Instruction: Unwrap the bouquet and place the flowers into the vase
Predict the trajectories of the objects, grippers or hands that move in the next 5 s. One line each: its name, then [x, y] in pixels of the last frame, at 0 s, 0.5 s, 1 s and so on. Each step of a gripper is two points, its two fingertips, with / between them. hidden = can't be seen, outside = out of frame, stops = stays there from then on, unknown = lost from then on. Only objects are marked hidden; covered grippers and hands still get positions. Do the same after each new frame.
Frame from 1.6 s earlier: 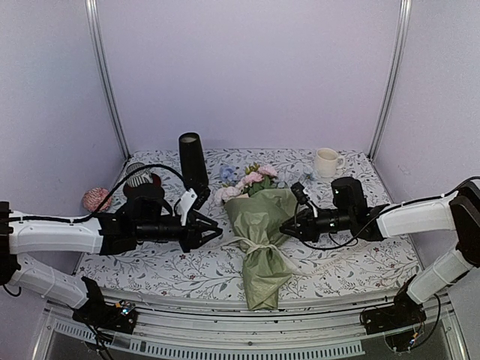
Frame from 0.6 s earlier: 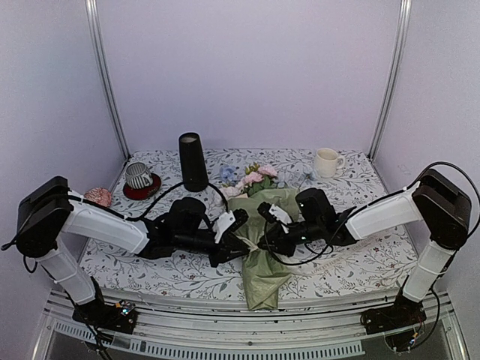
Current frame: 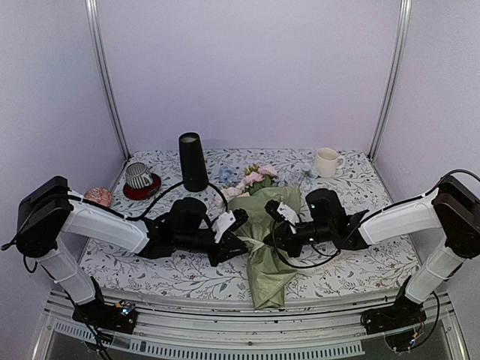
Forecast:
robot's left gripper: [246, 247]/[247, 251] [245, 247]/[247, 252] [248, 239]/[251, 246] [256, 245]/[260, 253] [256, 246]/[261, 253] [255, 250]/[256, 251] [244, 252]/[245, 254] [253, 246]/[257, 251] [257, 247]/[261, 252] [258, 247]/[262, 253] [258, 251]/[258, 251]
robot's right gripper: [264, 242]/[264, 241] [267, 236]/[267, 235] [265, 243]/[266, 242] [265, 244]/[266, 242] [267, 248]/[268, 244] [270, 249]/[270, 249] [275, 248]/[276, 247] [275, 248]/[276, 246] [278, 244]/[279, 241] [276, 248]/[278, 246] [274, 248]/[275, 246]

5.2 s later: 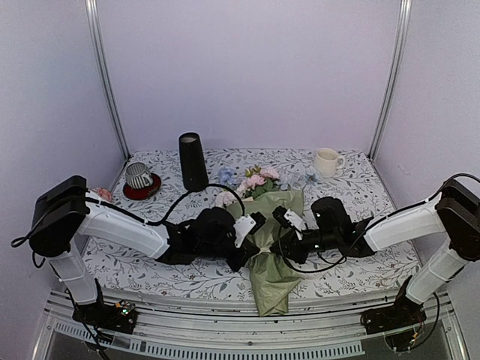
cream ribbon: [280, 253] [279, 252] [278, 249] [278, 247] [279, 247] [280, 247] [281, 246] [280, 243] [279, 240] stops
robot's left gripper: [258, 251]/[258, 251] [256, 250]/[256, 250] [248, 252]/[248, 252] [243, 252]/[243, 252] [238, 249]/[244, 254] [251, 234]/[260, 243] [255, 239]/[261, 246] [256, 238]/[257, 239] [248, 237]/[248, 237] [235, 237]/[239, 240] [233, 231]/[241, 237]
robot's right gripper: [271, 250]/[272, 248] [272, 248]/[272, 248] [278, 242]/[279, 241] [285, 237]/[286, 236] [287, 235]/[291, 233] [276, 244]/[279, 238] [272, 249]/[275, 243] [266, 246]/[269, 242] [280, 234]/[280, 233] [300, 223]/[304, 221] [292, 228]/[299, 221]

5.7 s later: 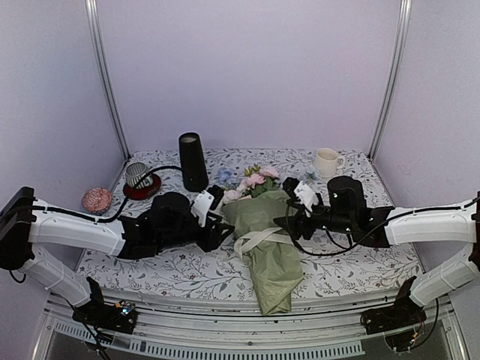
robot's right gripper: [274, 221]/[286, 203] [274, 234]/[281, 216] [277, 242]/[281, 225] [273, 240]/[277, 226] [269, 233]/[272, 222] [265, 220]/[266, 219] [303, 194]/[307, 191] [290, 216]/[298, 204] [278, 234]/[284, 219] [280, 239]/[285, 223] [276, 240]/[281, 224]

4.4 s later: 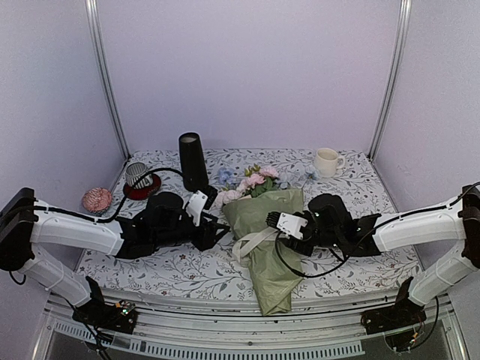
cream ribbon: [276, 237] [275, 238] [274, 238] [274, 238] [273, 239] [272, 240] [276, 237] [282, 231] [287, 226] [293, 231] [298, 236]
robot's right gripper: [278, 239]/[284, 224] [277, 241]/[282, 226] [274, 240]/[278, 224] [275, 233]/[280, 217] [264, 244]/[267, 228] [256, 241]/[258, 228] [252, 235]/[252, 234] [272, 200]/[272, 199] [333, 174]/[333, 174] [372, 166]/[376, 170] [382, 139]/[393, 155]

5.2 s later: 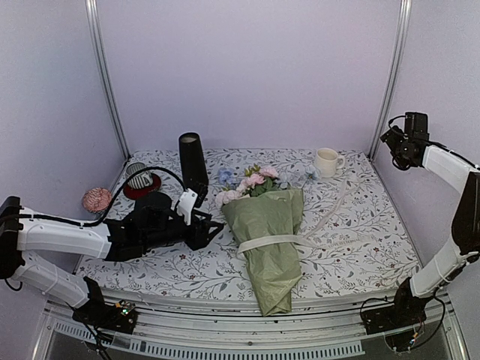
robot's left gripper: [211, 217]/[222, 225] [220, 221]/[232, 231] [249, 224]/[261, 238] [243, 225]/[255, 239] [240, 225]/[252, 238] [236, 224]/[249, 237] [235, 222]/[248, 236] [237, 223]/[249, 236] [236, 223]/[249, 236] stops
robot's right gripper: [385, 137]/[398, 155] [387, 171]/[403, 189] [370, 203]/[390, 218] [359, 217]/[382, 230] [353, 219]/[375, 230] [347, 225]/[369, 235] [349, 228]/[371, 236] [343, 232]/[366, 240] [342, 233]/[363, 239] [348, 234]/[369, 241] [348, 238]/[360, 243]

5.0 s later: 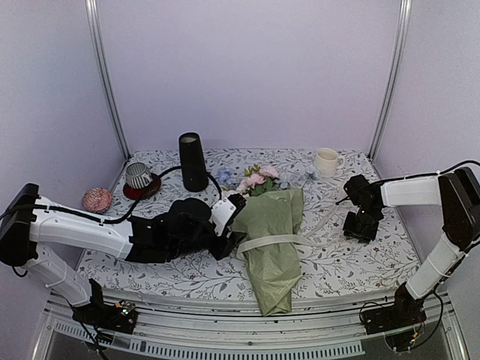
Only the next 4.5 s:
cream ribbon: [300, 238] [300, 238] [298, 237] [288, 232] [272, 225] [254, 230] [236, 238] [229, 240] stops
robot's left gripper: [233, 223]/[245, 235] [229, 226]/[242, 238] [231, 225]/[244, 238] [249, 201]/[272, 227] [267, 190]/[282, 208] [247, 179]/[247, 179] [168, 160]/[168, 160] [146, 170]/[146, 170] [141, 174]/[141, 174] [135, 173]/[135, 173]
robot's right gripper: [348, 238]/[359, 242] [353, 238]/[353, 238] [335, 216]/[335, 216] [281, 190]/[281, 190] [269, 186]/[269, 186] [288, 181]/[301, 176] [311, 184]/[337, 188] [343, 194]/[363, 201] [344, 188]/[358, 194] [344, 193]/[353, 197]

